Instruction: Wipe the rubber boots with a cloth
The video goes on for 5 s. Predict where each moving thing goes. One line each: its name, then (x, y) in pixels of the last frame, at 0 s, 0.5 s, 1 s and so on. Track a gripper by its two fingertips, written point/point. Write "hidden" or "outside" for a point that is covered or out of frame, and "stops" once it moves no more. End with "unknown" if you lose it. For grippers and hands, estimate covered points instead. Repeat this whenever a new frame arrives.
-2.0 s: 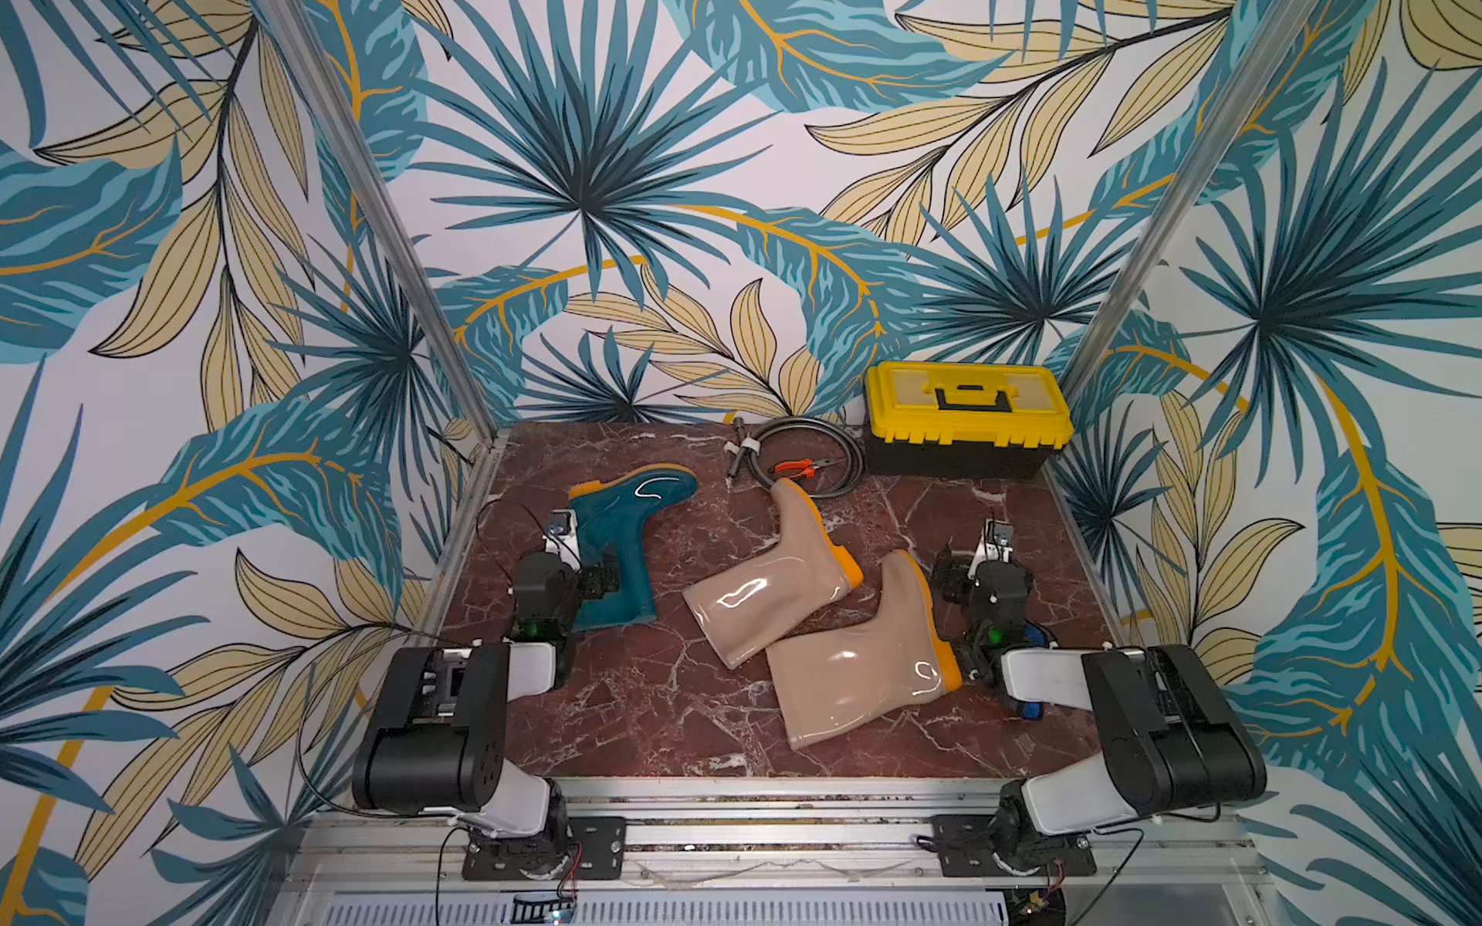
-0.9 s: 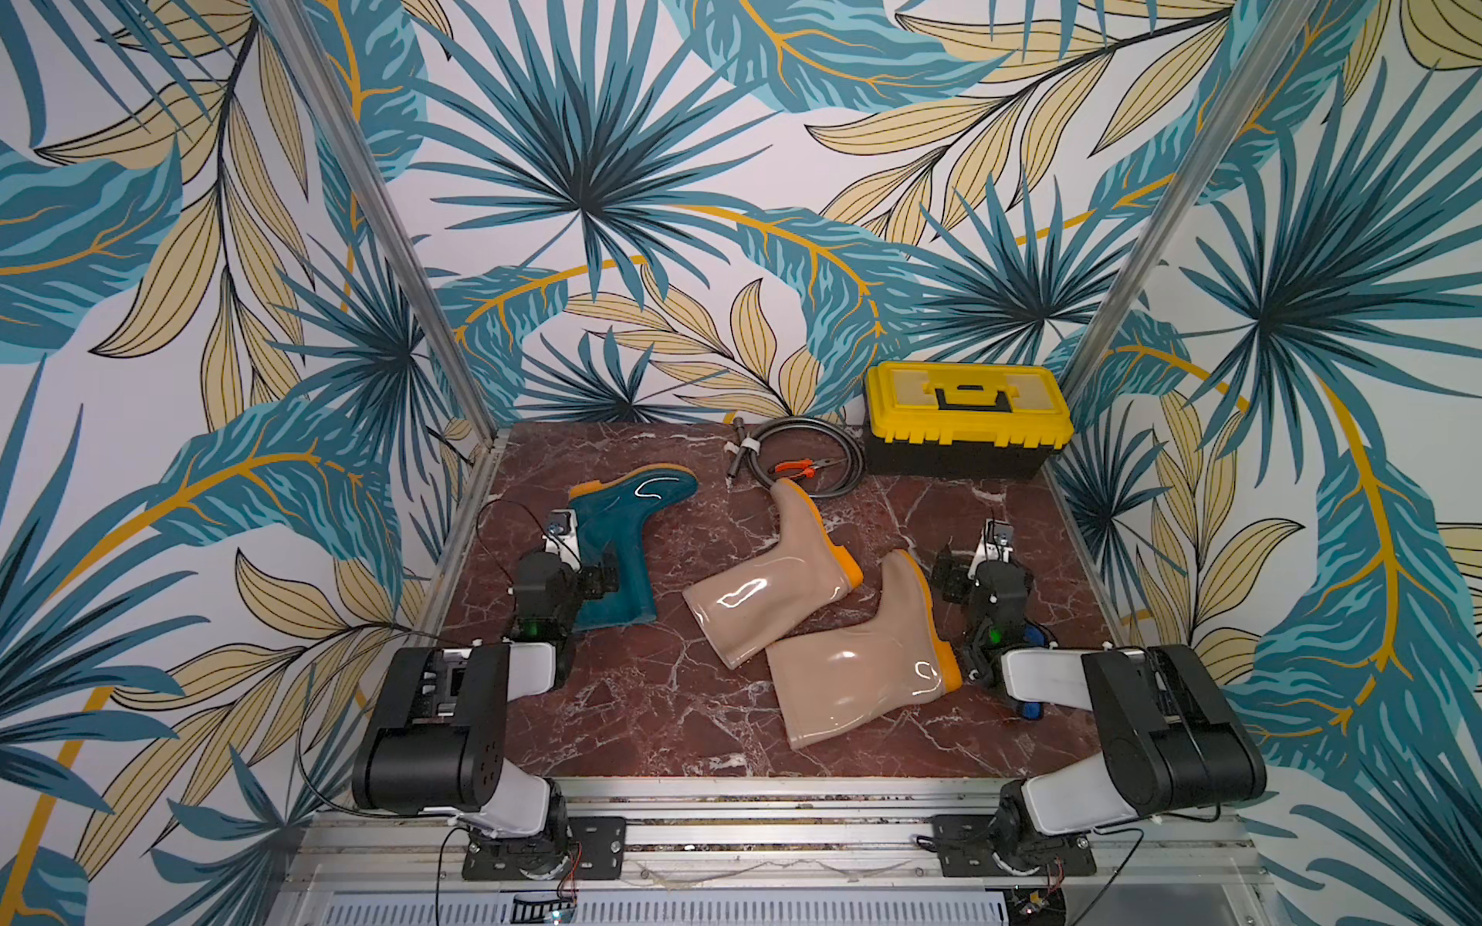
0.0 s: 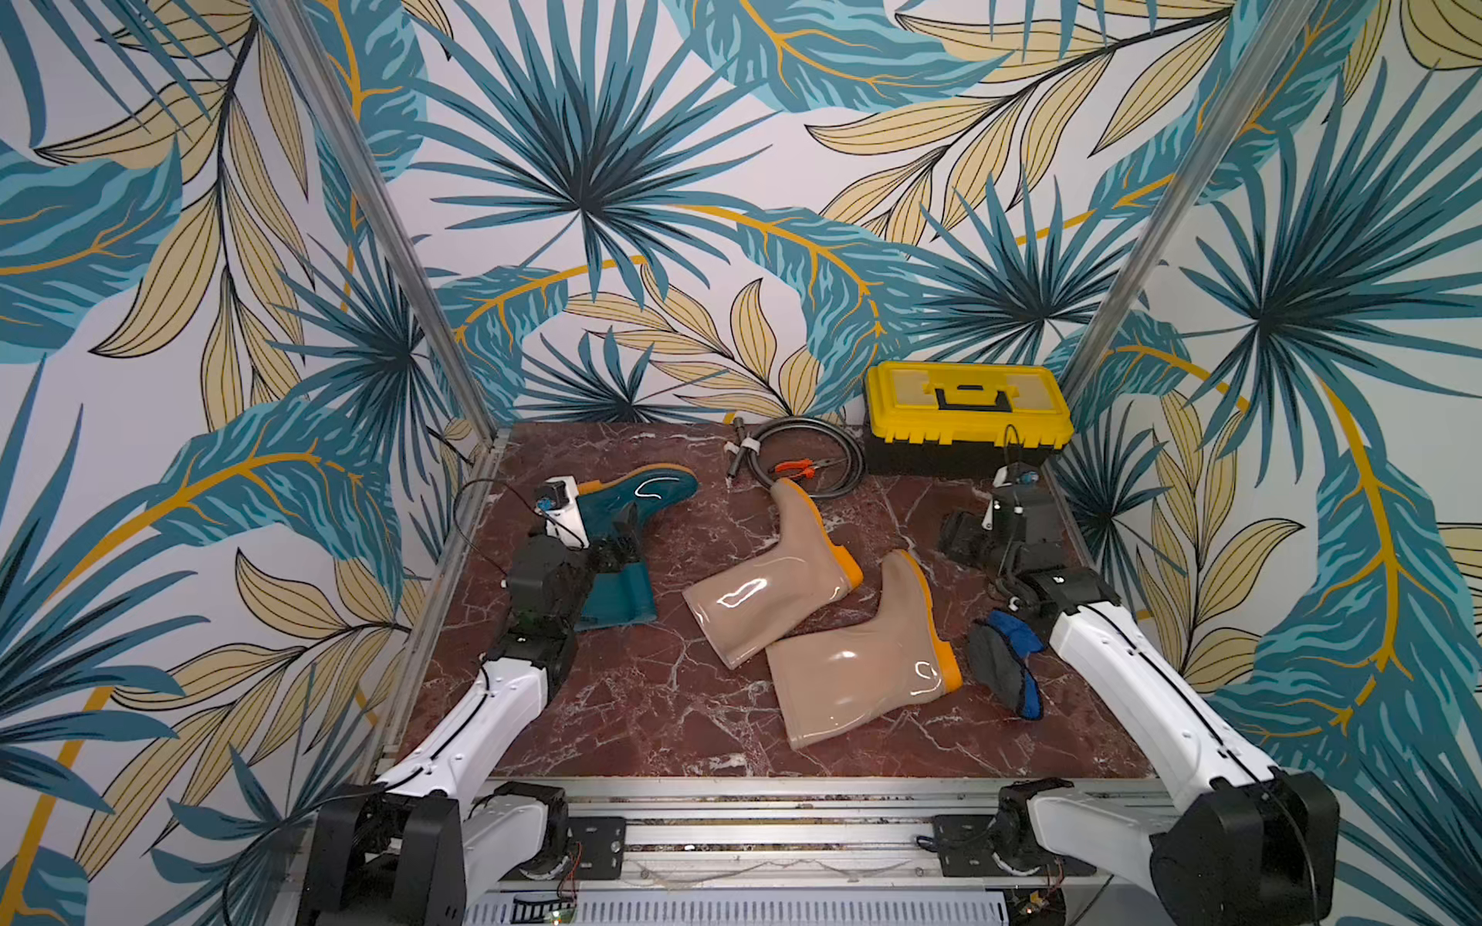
beige rubber boot: (871, 660) (871, 660) (871, 660) (871, 660) (871, 660) (885, 653) (870, 641) (859, 636) (851, 635) (842, 634) (828, 638)
beige rubber boot: (780, 581) (780, 581) (776, 581) (762, 565) stops
robot's left gripper: (579, 510)/(635, 506) (712, 603)/(760, 612) (706, 605)/(751, 609) (706, 612)/(746, 611) (754, 665)/(785, 660) (799, 664)/(801, 663) (786, 635)/(787, 635) (764, 639)/(765, 638) (760, 641)/(761, 640) (758, 641)/(758, 641) (744, 645)/(745, 645)
robot's right gripper: (942, 521)/(984, 535) (799, 599)/(808, 598) (807, 637)/(812, 635) (756, 609)/(761, 608) (820, 597)/(842, 594) (932, 626)/(979, 638) (940, 620)/(979, 646) (884, 604)/(916, 619) (957, 570)/(1020, 597) (959, 638)/(1012, 665) (965, 652)/(969, 654)

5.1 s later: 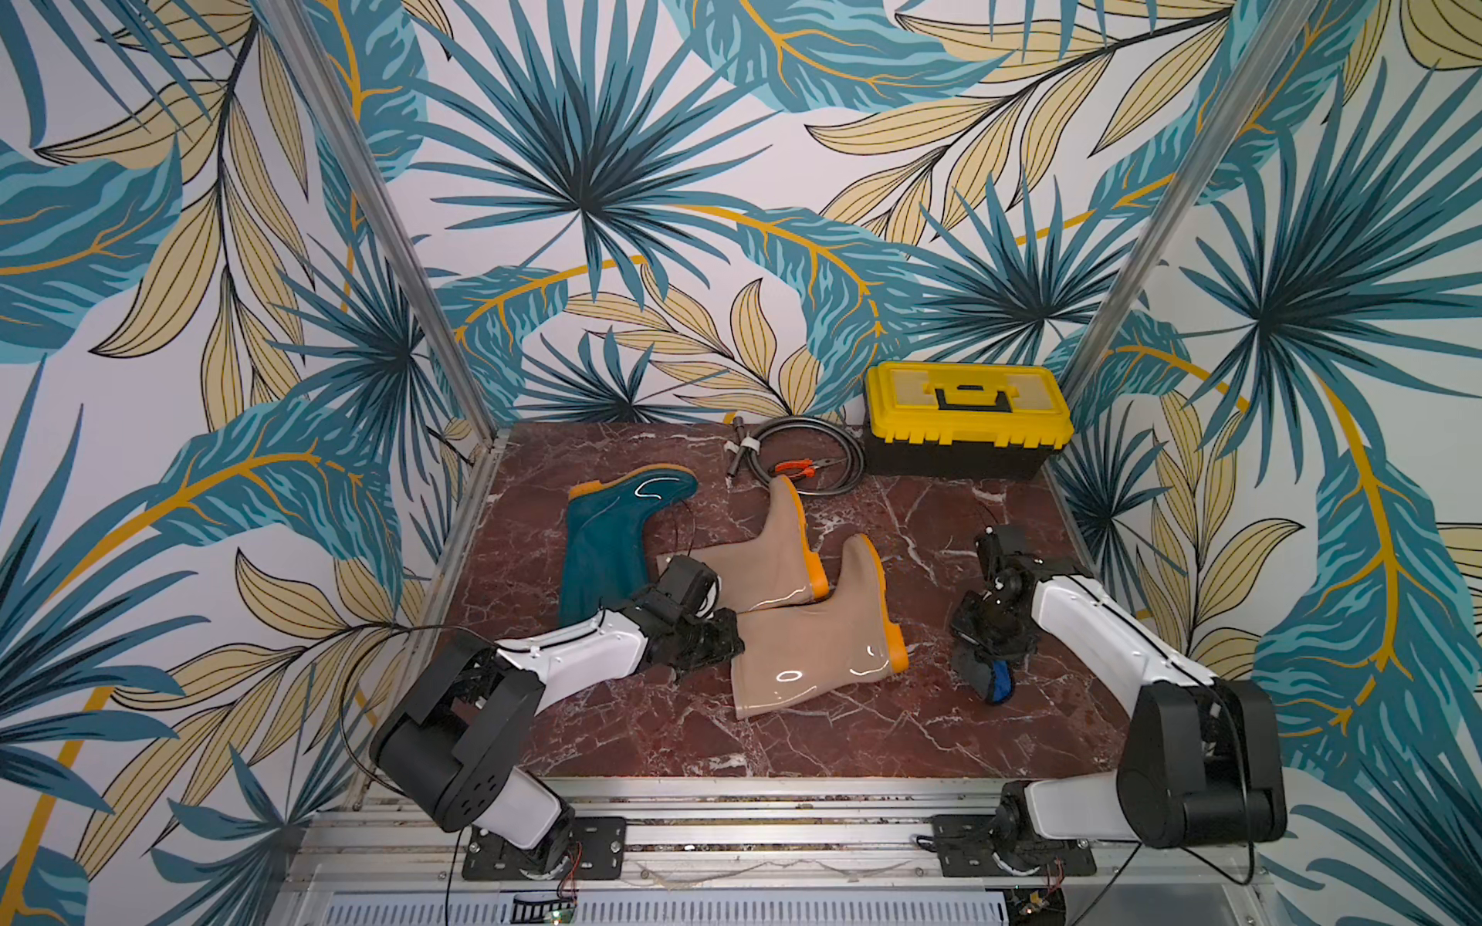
beige rubber boot: (824, 639) (822, 641) (822, 641) (820, 641) (820, 641) (828, 641) (858, 639) stops
grey and blue cloth: (989, 653) (968, 620) (861, 613) (822, 634) (820, 638) (829, 647) (848, 644) (823, 619) (855, 630) (827, 622) (864, 616)
robot's left gripper: (739, 647)/(740, 647) (737, 660)/(738, 659) (738, 657)/(740, 657) (710, 658)/(735, 649) (716, 661)/(734, 652) (743, 652)/(744, 652) (774, 638)/(784, 634) (769, 632)/(786, 625) (767, 645)/(781, 640) (761, 631)/(787, 619) (712, 559)/(740, 551)
robot's right gripper: (966, 643)/(970, 646) (944, 621)/(949, 623) (837, 617)/(842, 618) (789, 636)/(820, 636) (796, 643)/(805, 643) (809, 654)/(810, 654) (823, 636)/(826, 636) (800, 620)/(803, 620) (824, 633)/(827, 633) (826, 621)/(829, 621) (848, 617)/(851, 618)

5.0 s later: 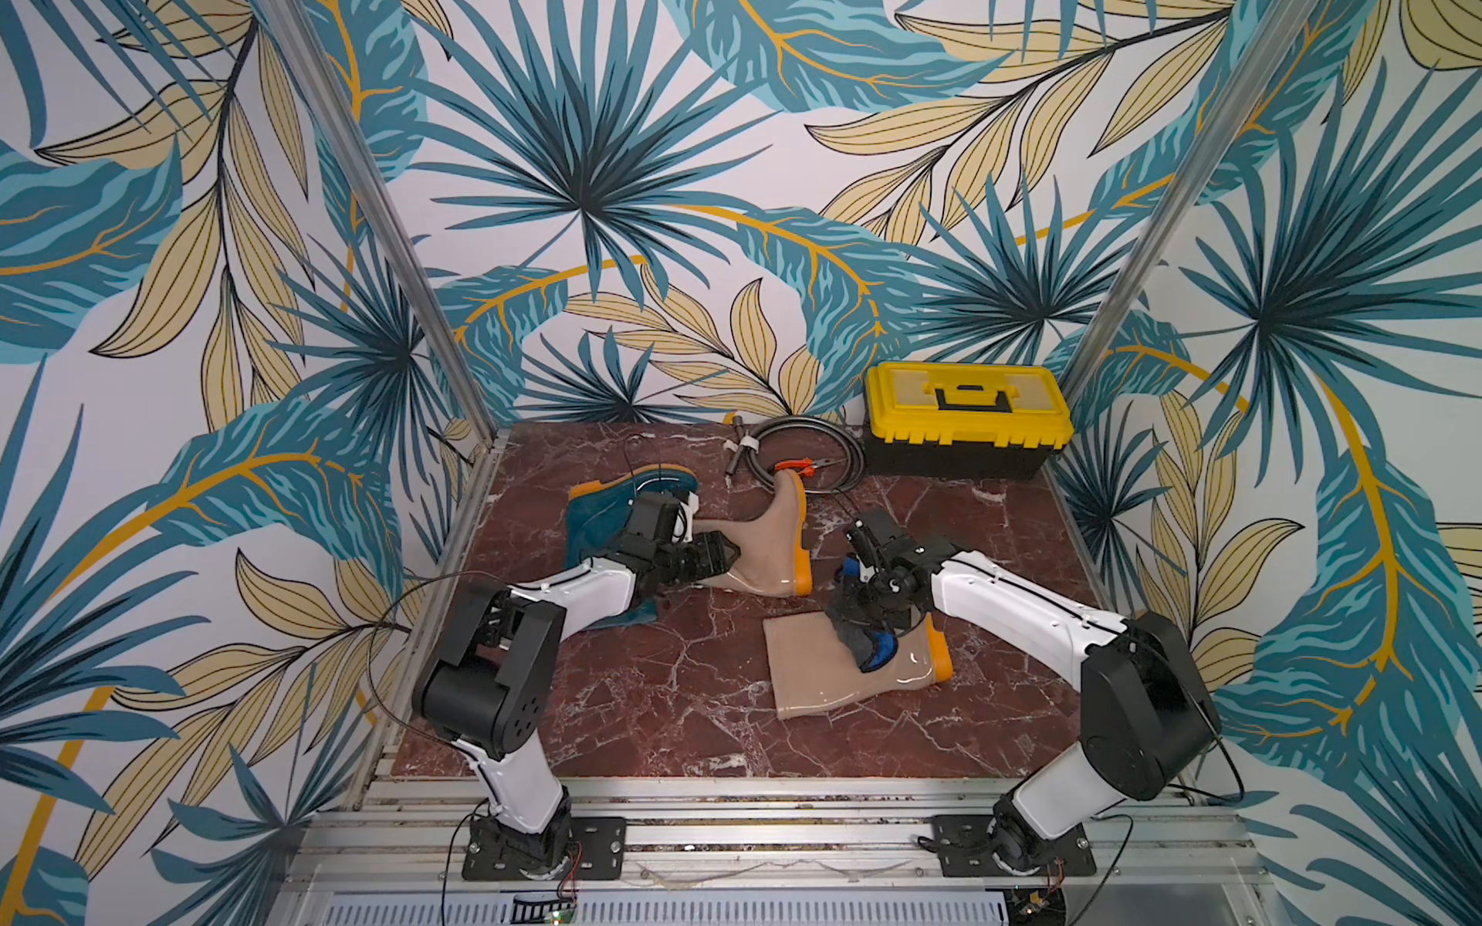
beige rubber boot: (866, 644) (866, 644) (866, 644) (865, 644) (861, 643) (856, 641) (853, 641) (843, 641) stops
grey and blue cloth: (864, 616) (820, 616) (820, 616) (823, 607) (827, 605) (847, 610) (803, 607) (866, 615) (799, 655) stops
robot's left gripper: (712, 559)/(740, 551) (747, 630)/(774, 625) (786, 660)/(799, 655) (785, 647)/(785, 646) (784, 646)/(784, 646) (783, 643)/(784, 643) (778, 645)/(778, 645) (766, 643)/(767, 643) stops
robot's right gripper: (848, 617)/(851, 618) (805, 617)/(808, 617) (803, 620)/(805, 620) (895, 598)/(898, 599) (778, 615)/(781, 615) (897, 596)/(900, 596) (785, 611)/(788, 610) (864, 611)/(867, 611) (777, 659)/(780, 659) (873, 652)/(876, 653) (781, 654)/(784, 654)

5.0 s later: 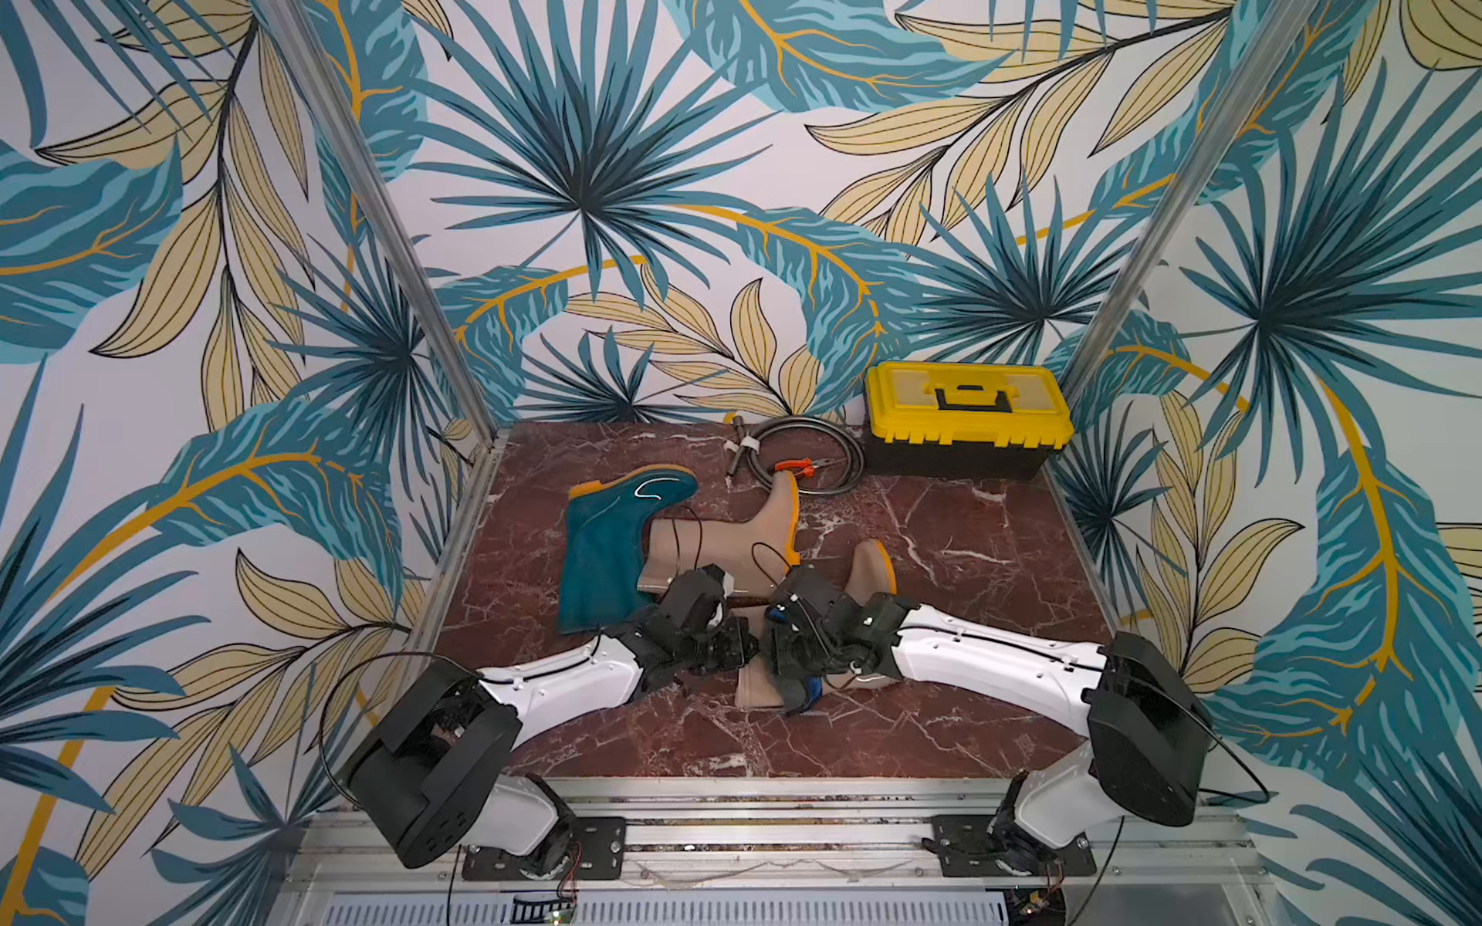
grey and blue cloth: (797, 655) (868, 644) (813, 646) (793, 659) (799, 667) (858, 663) (766, 686) (801, 688) (836, 691) (868, 682) (897, 665)
robot's right gripper: (781, 655)/(784, 655) (855, 641)/(857, 642) (809, 642)/(812, 642) (844, 656)/(847, 657) (791, 675)/(794, 674) (841, 667)/(844, 667) (783, 686)/(785, 685) (827, 681)/(830, 680) (769, 710)/(771, 708) (835, 697)/(838, 696) (870, 675)/(873, 674)

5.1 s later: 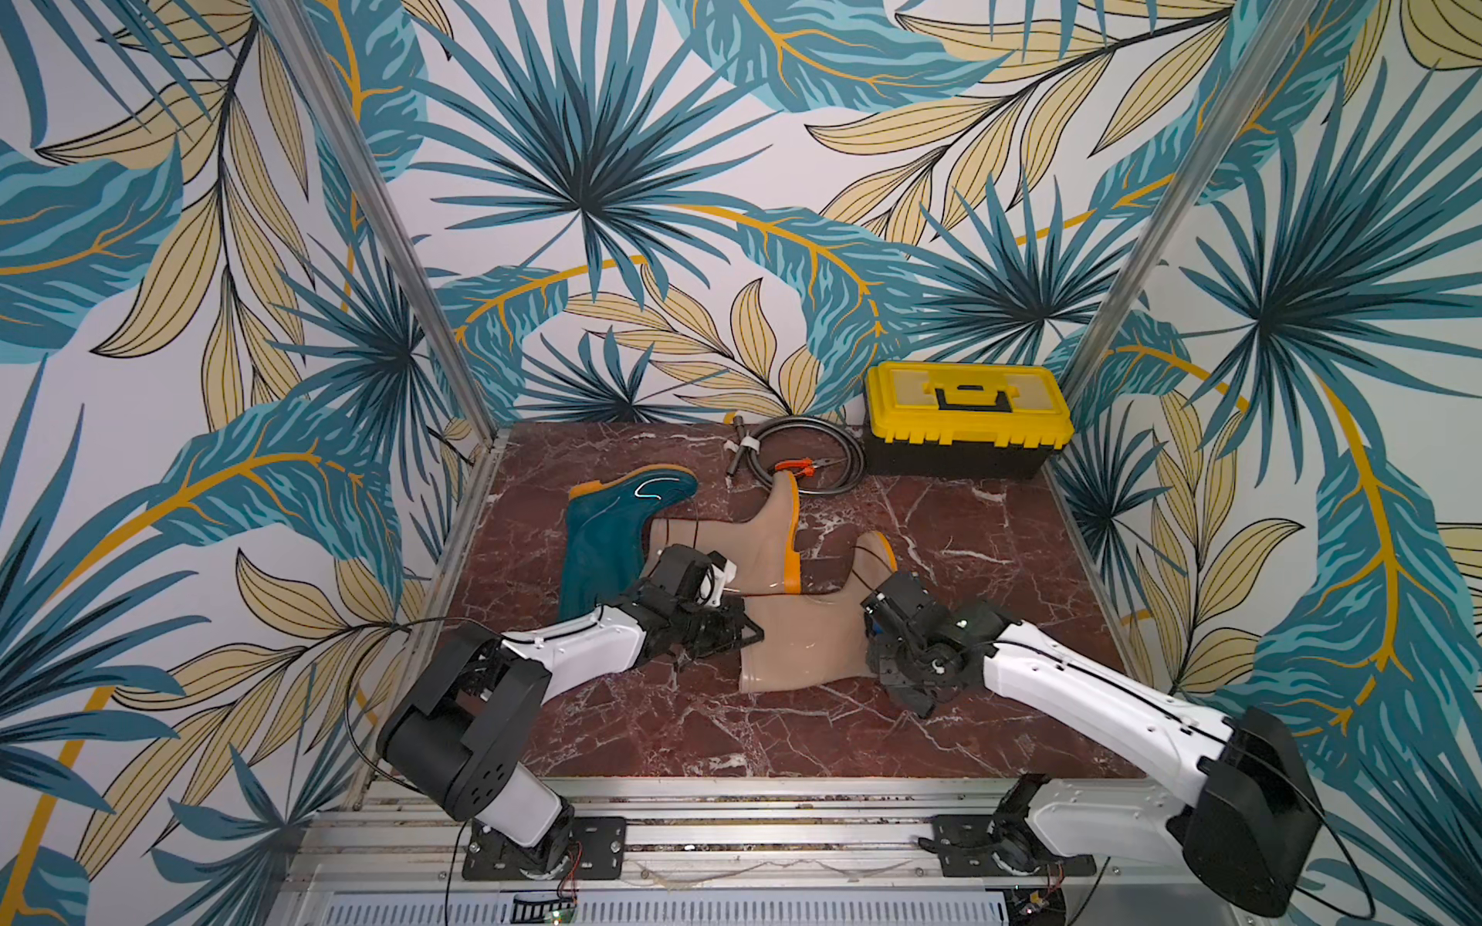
beige rubber boot: (829, 627) (831, 625) (831, 627) (830, 628) (829, 630) (824, 632) (823, 643) (821, 664) (801, 661) (794, 653) (796, 644)
grey and blue cloth: (903, 662) (811, 616) (833, 592) (855, 568) (878, 544) (856, 575) (872, 583) (873, 647) (868, 675) (849, 698) (832, 664)
robot's left gripper: (762, 637)/(763, 637) (768, 628)/(769, 628) (770, 621)/(771, 621) (768, 626)/(770, 627) (769, 629)/(770, 629) (761, 632)/(762, 633) (758, 627)/(759, 628) (755, 639)/(756, 639) (732, 629)/(733, 629) stops
robot's right gripper: (895, 665)/(898, 665) (808, 616)/(811, 616) (907, 528)/(910, 528) (852, 605)/(855, 605) (869, 544)/(871, 544) (840, 589)/(843, 590) (874, 577)/(877, 578) (879, 691)/(882, 692) (861, 694)/(865, 694) (824, 720)/(827, 720) (823, 659)/(825, 659)

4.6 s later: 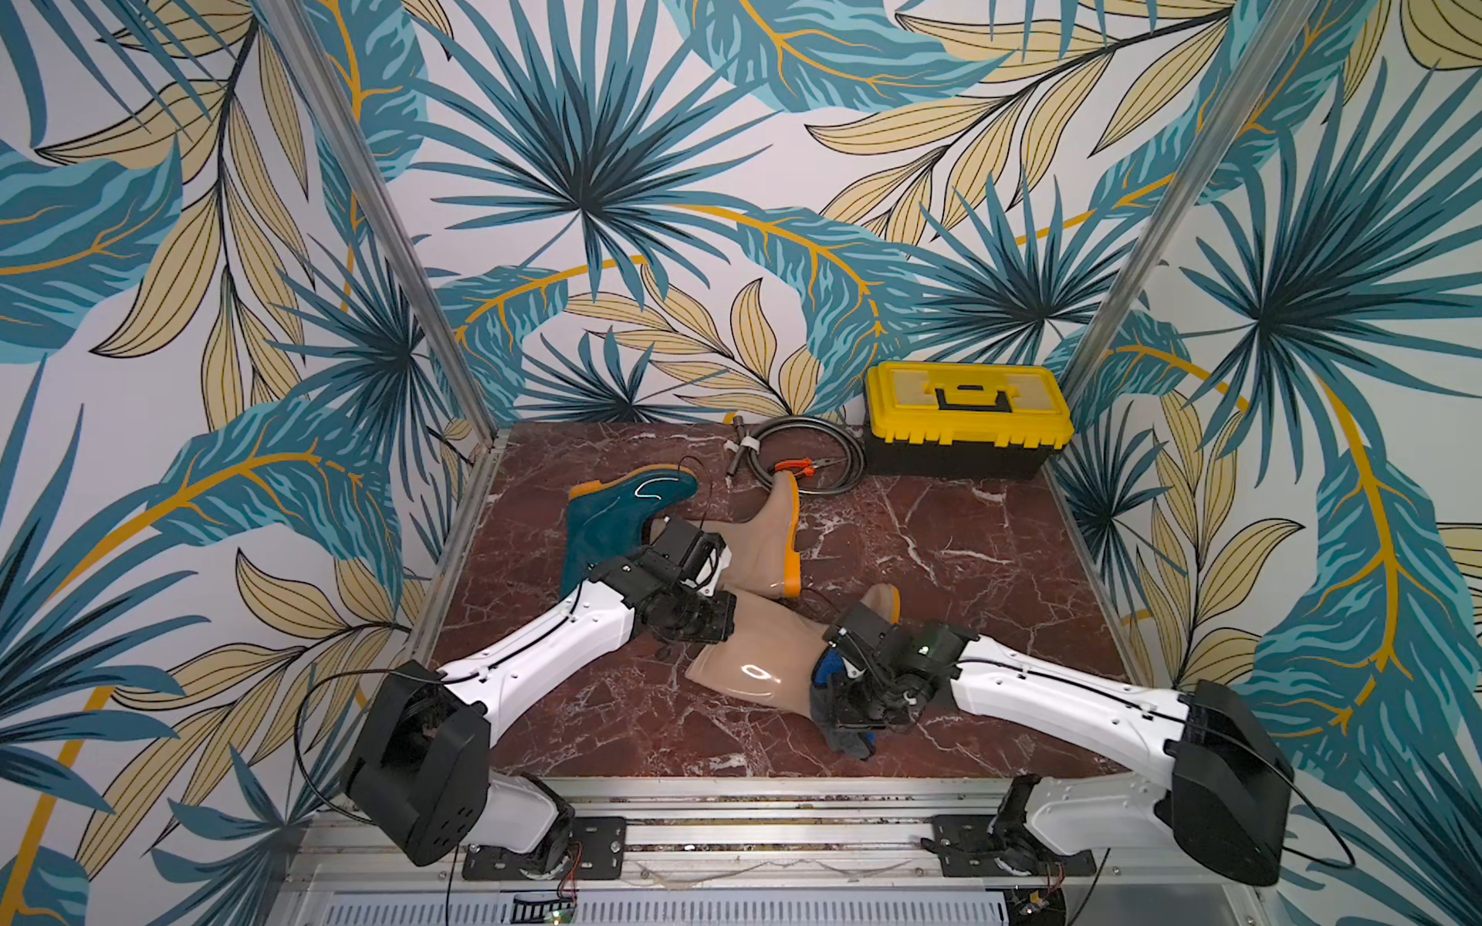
beige rubber boot: (794, 653) (797, 641) (798, 641) (803, 640) (782, 644) (821, 654) (911, 663) (927, 663) stops
grey and blue cloth: (845, 701) (829, 655) (854, 635) (875, 598) (900, 558) (962, 548) (1044, 554) (981, 590) (920, 616) (929, 614) (975, 607)
robot's left gripper: (730, 628)/(731, 628) (731, 626)/(732, 626) (730, 627)/(731, 627) (732, 628)/(733, 628) (737, 621)/(738, 621) (846, 598)/(847, 598) (974, 629)/(1012, 645) (860, 592)/(901, 611) (856, 629)/(889, 633) (858, 625)/(888, 626) (859, 632)/(863, 632)
robot's right gripper: (837, 720)/(840, 720) (817, 653)/(820, 653) (881, 572)/(884, 572) (874, 619)/(877, 620) (894, 545)/(897, 546) (928, 559)/(931, 561) (1058, 551)/(1061, 553) (957, 579)/(959, 580) (909, 608)/(911, 610) (905, 613)/(907, 614) (967, 596)/(970, 598)

